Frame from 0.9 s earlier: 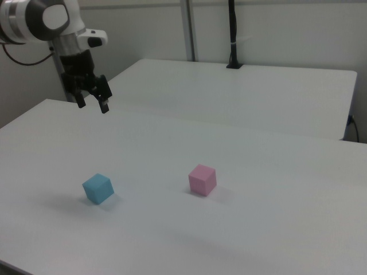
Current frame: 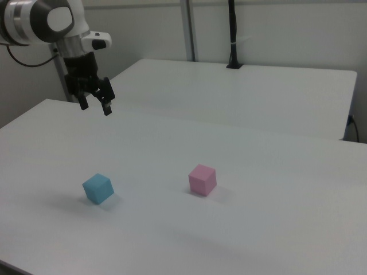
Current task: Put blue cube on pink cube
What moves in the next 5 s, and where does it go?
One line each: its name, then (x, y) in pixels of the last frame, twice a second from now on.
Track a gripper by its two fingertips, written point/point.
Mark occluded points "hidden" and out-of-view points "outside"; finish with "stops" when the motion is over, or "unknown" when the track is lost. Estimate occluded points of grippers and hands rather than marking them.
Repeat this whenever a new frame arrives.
blue cube: (98, 188) (98, 188) (98, 188) (97, 188) (97, 187) (97, 188) (98, 189) (100, 190) (109, 176) (125, 150) (142, 131)
robot gripper: (85, 108)/(108, 114) (86, 135)/(109, 141) (87, 162)/(109, 168) (86, 174)/(108, 181) (86, 178)/(107, 186) (89, 178)/(109, 185) (92, 177)/(112, 184) (94, 178)/(109, 186) (103, 165)/(116, 173) (119, 138)/(132, 147) (136, 119)/(150, 127)

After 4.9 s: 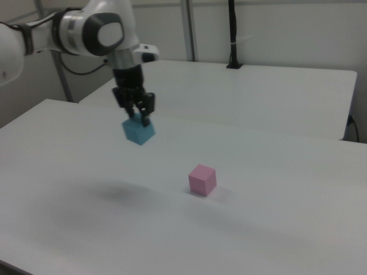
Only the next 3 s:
blue cube: (138, 129) (158, 138) (178, 146) (197, 155) (199, 160) (200, 165) (200, 165)
robot gripper: (132, 117)/(146, 125) (151, 126)/(165, 134) (171, 134)/(185, 143) (190, 143)/(205, 151) (191, 149)/(206, 157) (192, 152)/(208, 160) (190, 147)/(215, 154)

